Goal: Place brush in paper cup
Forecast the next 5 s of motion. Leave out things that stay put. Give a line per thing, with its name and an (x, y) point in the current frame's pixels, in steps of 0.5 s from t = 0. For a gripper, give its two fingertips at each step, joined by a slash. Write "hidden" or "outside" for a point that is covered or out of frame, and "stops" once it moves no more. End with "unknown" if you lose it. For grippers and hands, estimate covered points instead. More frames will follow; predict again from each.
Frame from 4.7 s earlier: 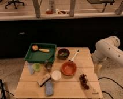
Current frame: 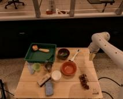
white brush with dark bristles: (74, 56) (74, 56) (74, 56) (74, 56) (74, 56) (74, 56) (74, 56) (74, 56) (75, 57) (76, 58) (78, 56)
robot gripper: (91, 60)/(88, 49) (91, 60)/(88, 49) (90, 60)/(87, 49) (88, 60)/(85, 48) (86, 61)/(81, 49) (84, 62)/(78, 50) (81, 62)/(75, 51) (79, 62)/(72, 54) (77, 62)/(72, 57) (76, 62)/(73, 60) (78, 59)/(76, 57)

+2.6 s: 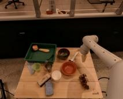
white brush with dark bristles: (74, 56) (74, 56) (74, 56) (75, 57) (76, 57) (78, 55) (79, 55) (78, 56) (77, 56) (75, 57) (74, 58)
robot gripper: (83, 62)/(77, 51) (81, 62)/(74, 51) (79, 62)/(71, 54) (77, 62)/(72, 57) (76, 61)/(74, 59) (79, 58)/(77, 56) (79, 58)/(77, 55) (78, 58)/(76, 56) (77, 59)/(75, 57) (75, 59)/(74, 57) (74, 60)/(73, 58)

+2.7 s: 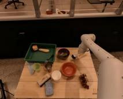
white brush with dark bristles: (79, 55) (78, 55) (77, 56) (76, 57) (75, 57) (74, 58) (73, 59) (72, 59) (71, 60) (70, 61) (68, 61)
robot gripper: (80, 57)/(78, 55) (78, 58)/(77, 56) (77, 58)/(76, 56) (76, 59)/(74, 57) (75, 60)/(73, 58) (74, 60)/(72, 58) (73, 61)/(71, 59) (71, 61)/(70, 60) (70, 62)/(68, 60) (69, 62)/(67, 61) (68, 63)/(66, 61)

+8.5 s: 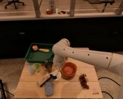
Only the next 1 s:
white brush with dark bristles: (57, 71) (55, 74) (55, 75)
robot gripper: (58, 71)/(56, 70) (57, 74)/(54, 73) (56, 75)/(53, 74)

